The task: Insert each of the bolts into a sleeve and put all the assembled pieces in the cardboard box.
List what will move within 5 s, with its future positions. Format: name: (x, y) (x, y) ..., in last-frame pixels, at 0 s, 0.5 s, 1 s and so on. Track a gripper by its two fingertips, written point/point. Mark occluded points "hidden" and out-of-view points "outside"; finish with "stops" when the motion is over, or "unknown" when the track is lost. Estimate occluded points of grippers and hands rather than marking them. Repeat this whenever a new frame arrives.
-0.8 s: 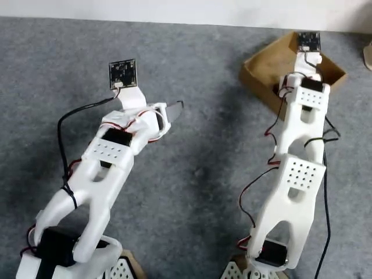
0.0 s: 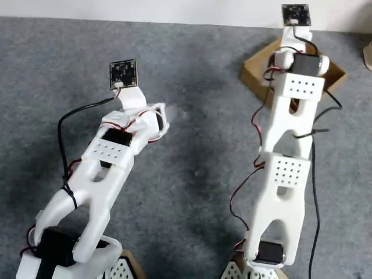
left gripper: (150, 120)/(174, 108) (150, 121)/(154, 121) (150, 121)/(154, 121) (141, 133)/(145, 133) (127, 152)/(131, 152) (114, 172)/(118, 173) (110, 181)/(114, 182) (107, 187)/(111, 188) (102, 190)/(106, 191) (98, 196)/(102, 196) (96, 202)/(101, 202)
right gripper: (281, 83)/(294, 84) (292, 83)/(303, 87) (289, 118)/(299, 121) (285, 144)/(294, 146) (282, 162)/(289, 164) (279, 173)/(285, 175) (275, 182)/(281, 183) (271, 191)/(277, 192) (268, 199)/(272, 200) (267, 202)/(271, 203) (267, 203)/(271, 204)

